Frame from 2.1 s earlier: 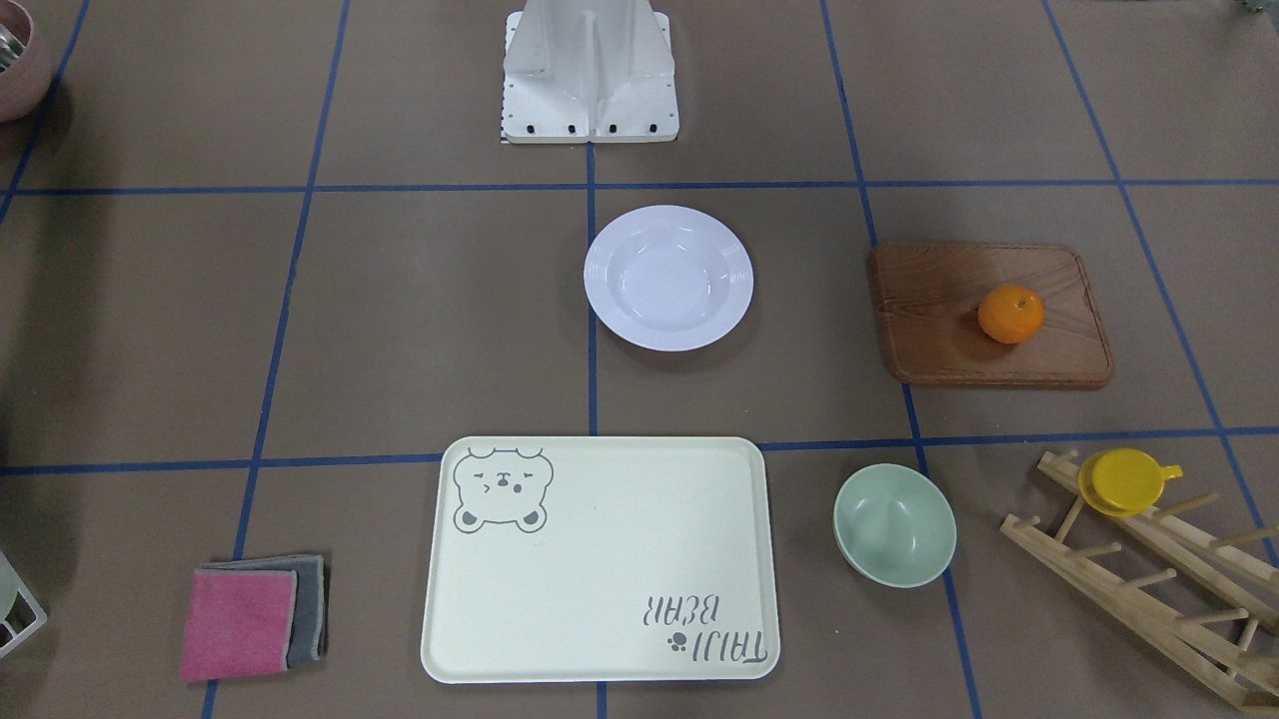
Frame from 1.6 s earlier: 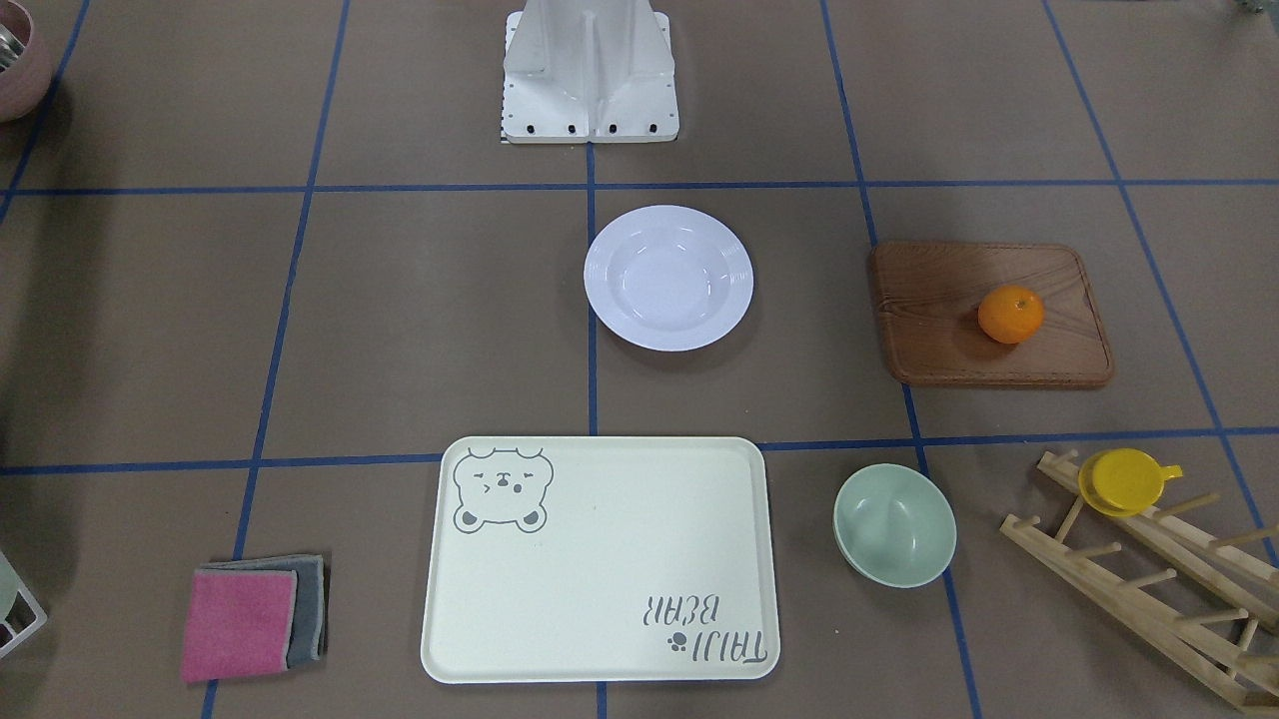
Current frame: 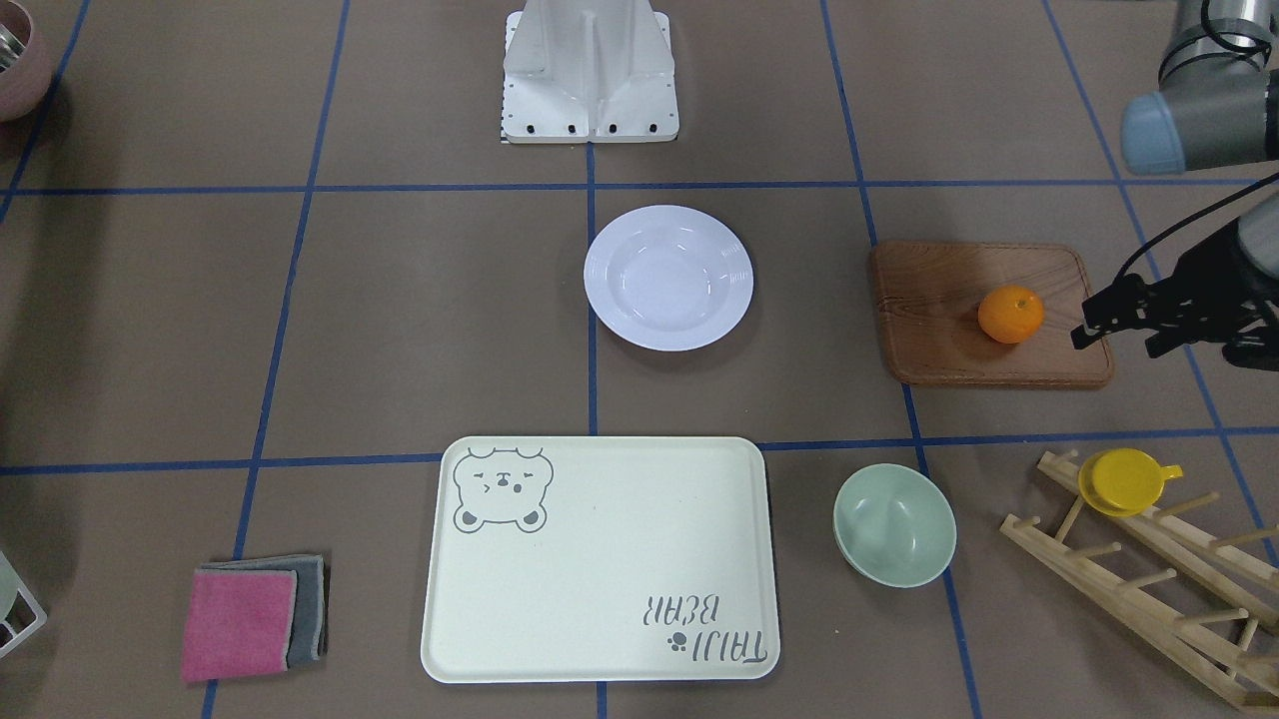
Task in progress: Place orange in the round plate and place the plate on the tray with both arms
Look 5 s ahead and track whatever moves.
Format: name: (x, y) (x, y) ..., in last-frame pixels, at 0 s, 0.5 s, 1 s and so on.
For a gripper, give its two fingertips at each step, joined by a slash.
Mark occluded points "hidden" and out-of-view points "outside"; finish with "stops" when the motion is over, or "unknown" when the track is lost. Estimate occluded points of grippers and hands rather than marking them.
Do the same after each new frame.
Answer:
orange: (1011, 314) (1011, 314) (1011, 314) (1011, 314) (1011, 314) (991, 307) (964, 297) (937, 288) (831, 288) (756, 276) (697, 264)
robot's left gripper: (1106, 360)/(1034, 351) (1070, 346)/(1001, 335) (1078, 323)/(1009, 313) (1058, 317)/(991, 309) (1049, 319)/(982, 311) (1045, 318)/(986, 311) (1030, 312)/(977, 304) (973, 291)/(917, 282) (865, 293)/(805, 283) (775, 278)/(717, 268) (725, 270)/(672, 261)

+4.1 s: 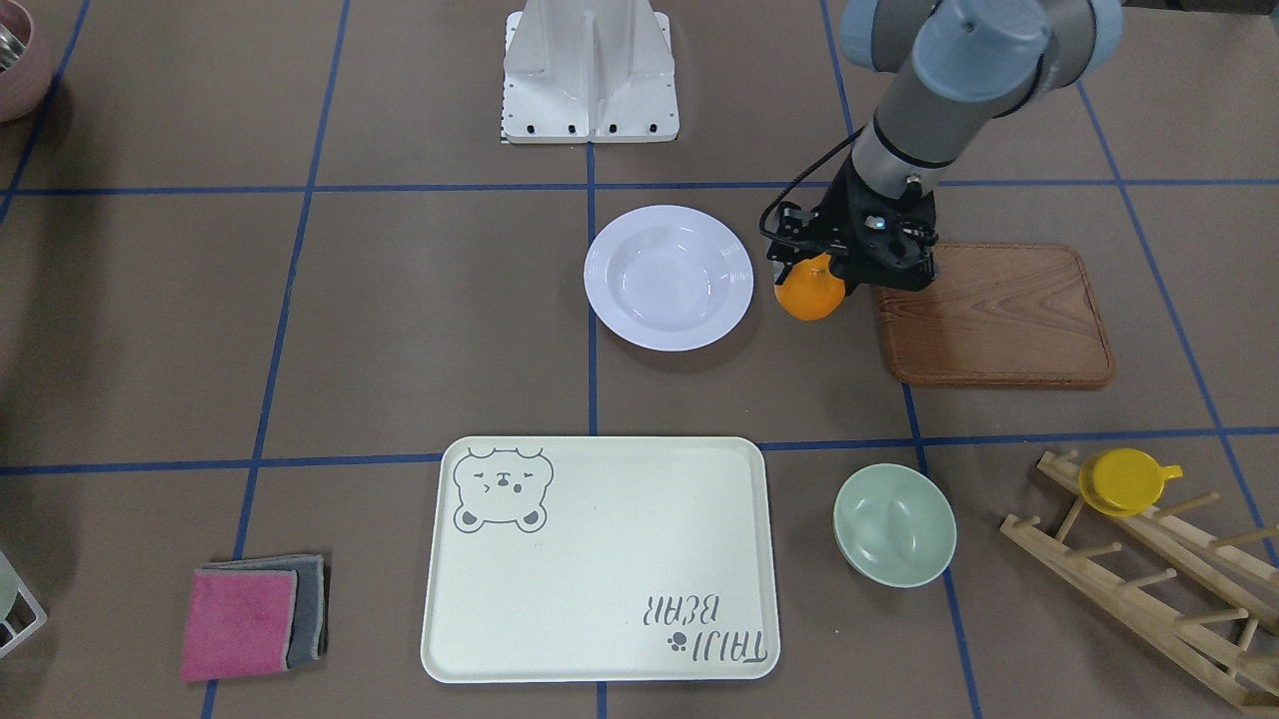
orange: (809, 288) (743, 274) (695, 263) stops
robot's left gripper: (843, 292)/(783, 282) (761, 276)/(705, 266) (721, 268)/(668, 259) (710, 261)/(659, 253) (718, 255)/(652, 242) (722, 260)/(655, 245) (722, 262)/(654, 245) (719, 261)/(651, 243) (717, 261)/(649, 243) (719, 264)/(651, 246) (770, 285)/(698, 265)
robot's right gripper: outside outside outside outside outside outside (141, 232)/(86, 273) (224, 233)/(176, 281) (278, 267)/(233, 319) (349, 314)/(302, 368) (390, 310)/(338, 359)

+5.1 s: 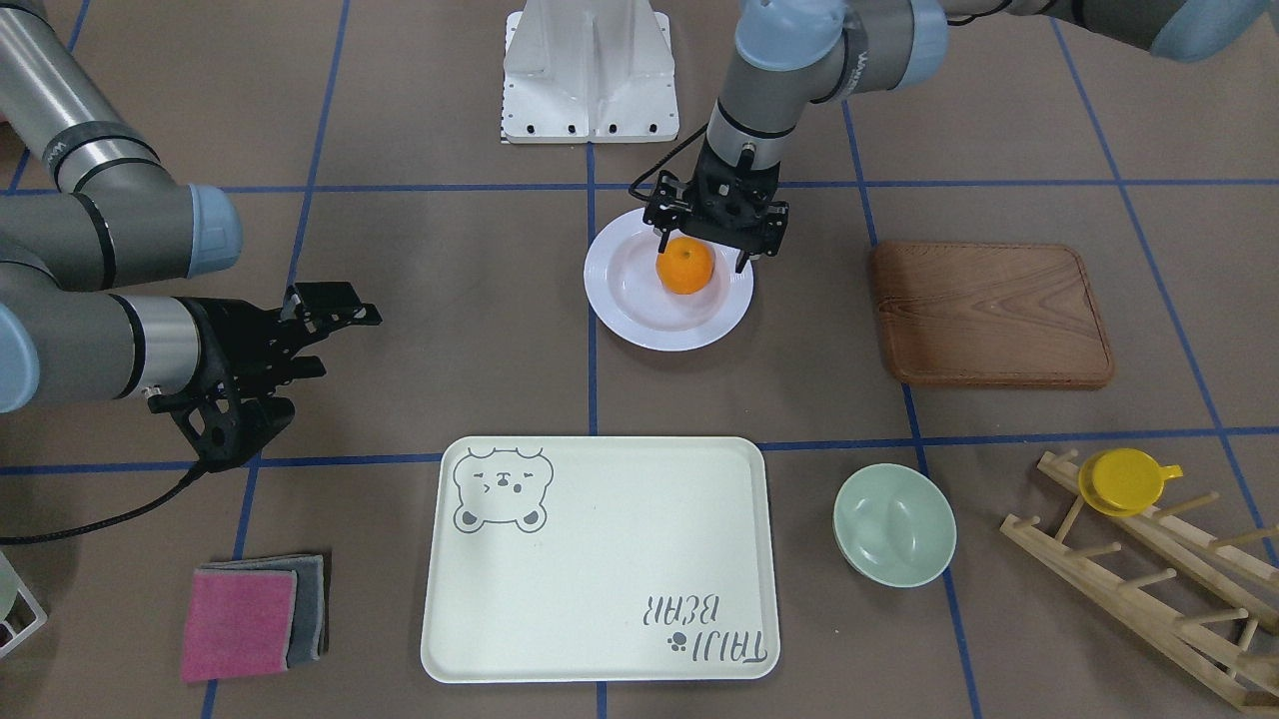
robot's left gripper: (790, 294)/(717, 273) (907, 327)/(830, 302) (937, 330)/(860, 305) (953, 331)/(876, 306) (1010, 337)/(932, 312) stops
robot's right gripper: (397, 304)/(344, 353) (436, 284)/(383, 333) (450, 264)/(401, 310) (413, 274)/(370, 319) (440, 278)/(396, 327) (495, 282)/(445, 326) (504, 289)/(452, 327) (558, 277)/(505, 303) (579, 260)/(531, 281) (608, 228)/(568, 251) (628, 215)/(590, 237)

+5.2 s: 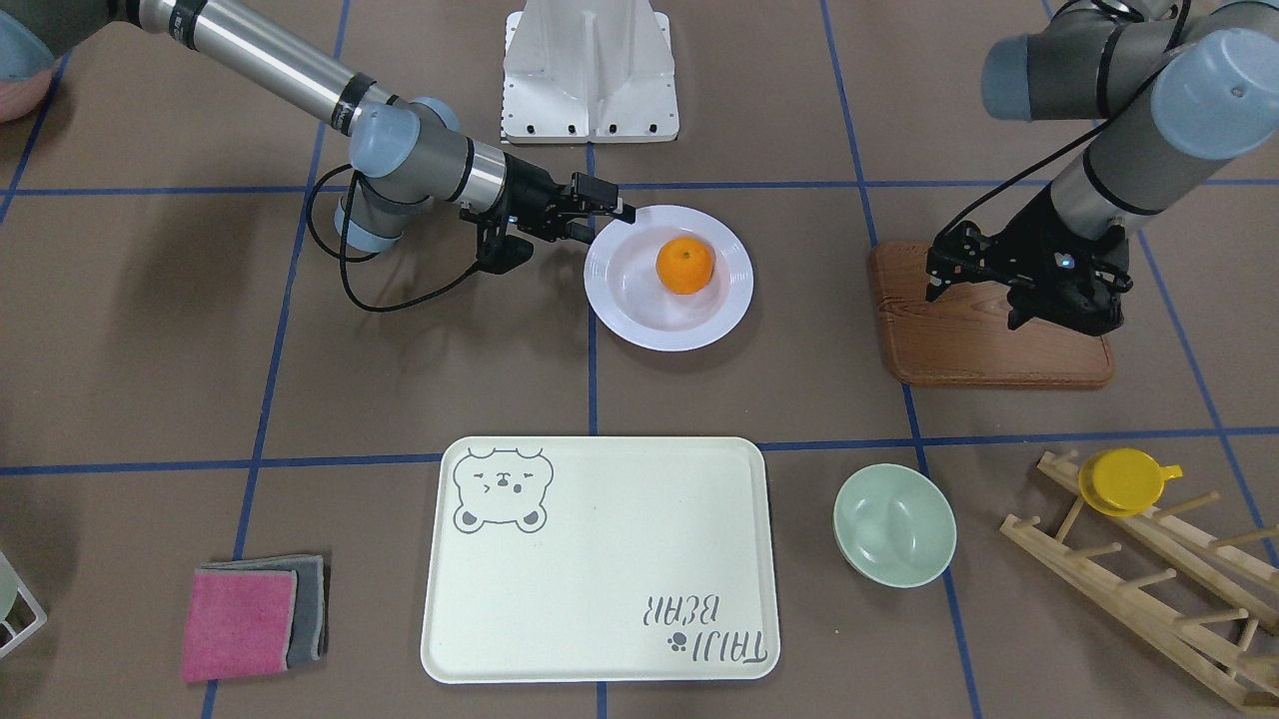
orange: (685, 264) (685, 264) (687, 263) (692, 262) (696, 273) (699, 308) (677, 368) (638, 452) (630, 473) (622, 494) (616, 513)
white round plate: (668, 278) (668, 278) (669, 277) (674, 275) (677, 286) (676, 324) (652, 381) (610, 462) (602, 483) (594, 504) (588, 523)
robot's right gripper: (633, 219)/(594, 240) (634, 242)/(596, 259) (639, 256)/(605, 269) (631, 262)/(625, 264) (634, 259)/(629, 261) (639, 285)/(635, 287) (595, 366)/(591, 367) (572, 426)/(567, 425) (562, 464)/(557, 462) (554, 475)/(549, 473) (559, 478)/(539, 470)

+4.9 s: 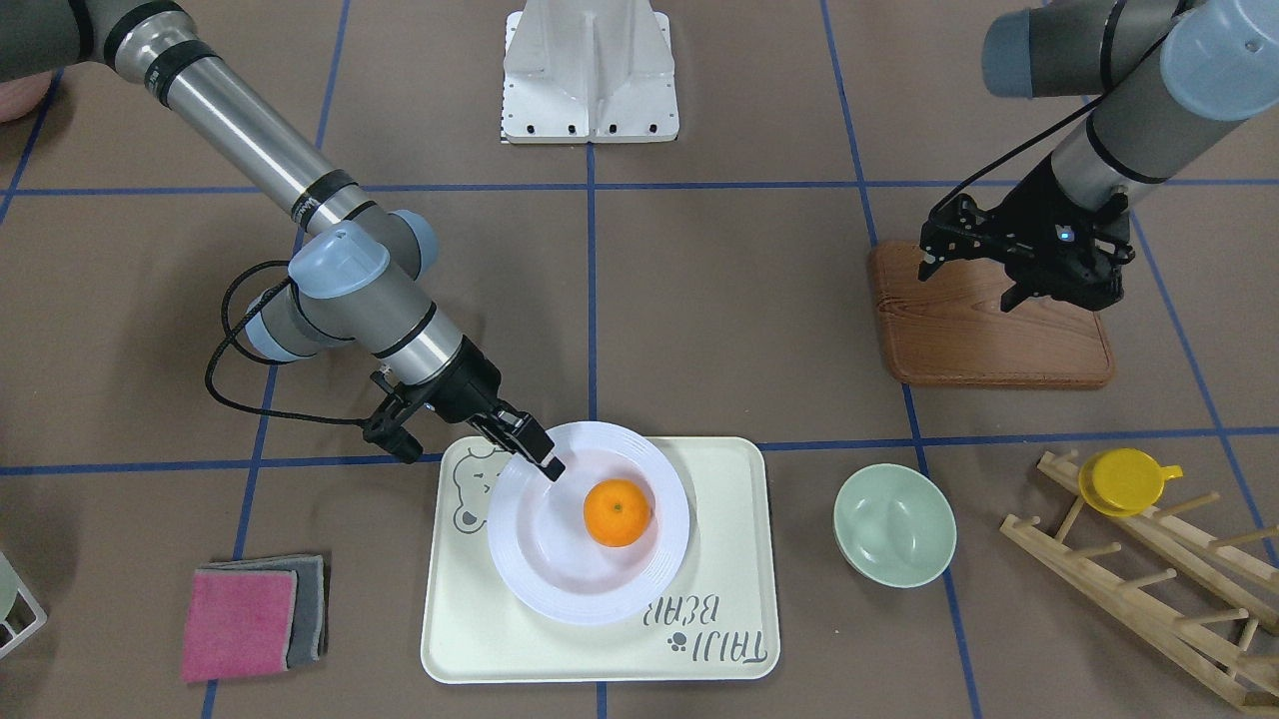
robot's left gripper: (1000, 306)/(924, 277) (1000, 303)/(924, 274) (1001, 302)/(925, 273) (1037, 303)/(958, 276) (1115, 300)/(1033, 276) (1148, 297)/(1065, 274) (1152, 297)/(1069, 273) (1151, 296)/(1069, 273) (1151, 297)/(1068, 273) (1183, 300)/(1097, 277) outside/(1196, 304)
robot's right gripper: (558, 478)/(542, 472) (538, 448)/(501, 437) (380, 399)/(350, 389) (199, 347)/(166, 345) (90, 303)/(51, 303) (38, 278)/outside outside outside outside outside outside

